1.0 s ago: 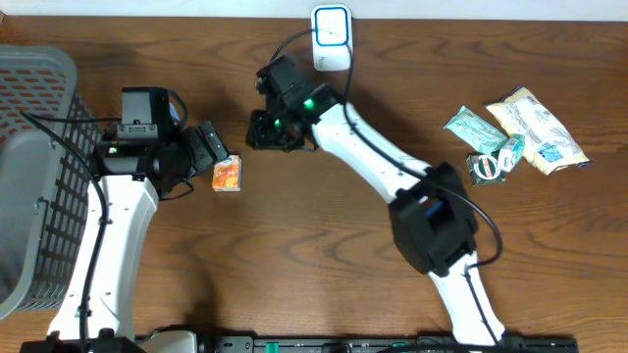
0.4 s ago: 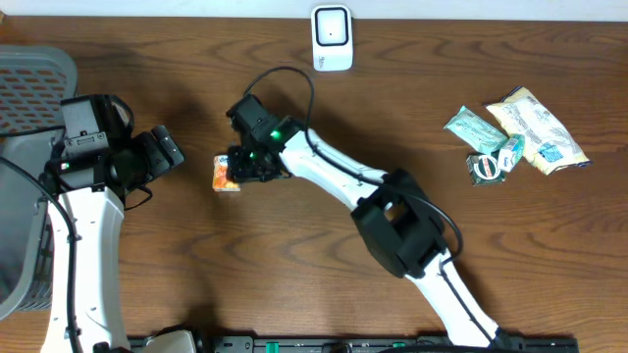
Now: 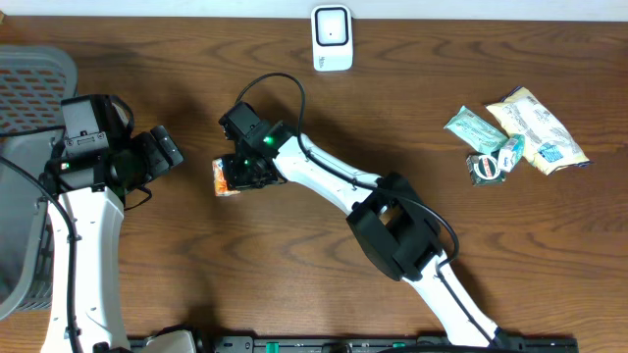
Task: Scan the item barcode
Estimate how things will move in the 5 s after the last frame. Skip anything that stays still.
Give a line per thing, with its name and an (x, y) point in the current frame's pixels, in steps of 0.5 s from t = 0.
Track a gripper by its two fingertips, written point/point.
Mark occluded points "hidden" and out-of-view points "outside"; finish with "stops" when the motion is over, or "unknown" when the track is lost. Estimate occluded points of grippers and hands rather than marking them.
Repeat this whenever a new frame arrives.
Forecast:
small orange and white packet: (227, 176) (263, 150) (326, 96) (377, 67) (382, 70) hidden hidden (341, 28) hidden hidden (492, 157)
robot's right gripper: (231, 184)/(233, 184) (263, 164)/(263, 164) (339, 103)/(339, 103) (392, 78)/(392, 78) (396, 75)/(396, 75) (353, 42)/(353, 42) (341, 17)/(341, 17) (346, 30)/(346, 30) (352, 19)/(352, 19) (504, 90)/(504, 90) (497, 146)/(501, 147)

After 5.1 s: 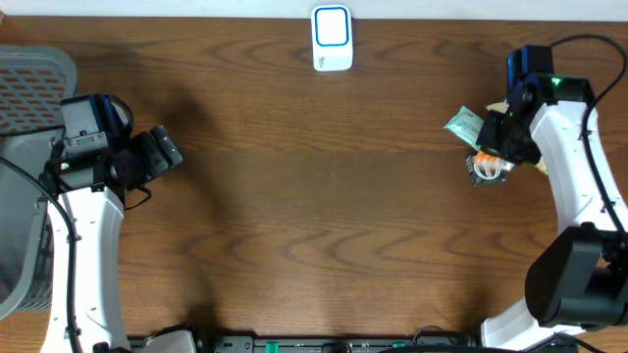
small orange and white packet: (492, 157) (469, 233) (465, 243) stops
robot's left gripper: (129, 175)/(172, 148) (129, 175)/(172, 148) (129, 175)/(172, 148) (129, 175)/(172, 148) (129, 175)/(172, 148) (129, 175)/(172, 148) (129, 175)/(172, 148) (126, 175)/(170, 148) (126, 197)/(175, 180) (139, 208)/(190, 198) (139, 208)/(190, 198)
robot's right gripper: (494, 151)/(502, 154) (496, 139)/(525, 148) (572, 225)/outside (550, 195)/(624, 215) (480, 183)/(540, 185) (452, 200)/(504, 199) stops

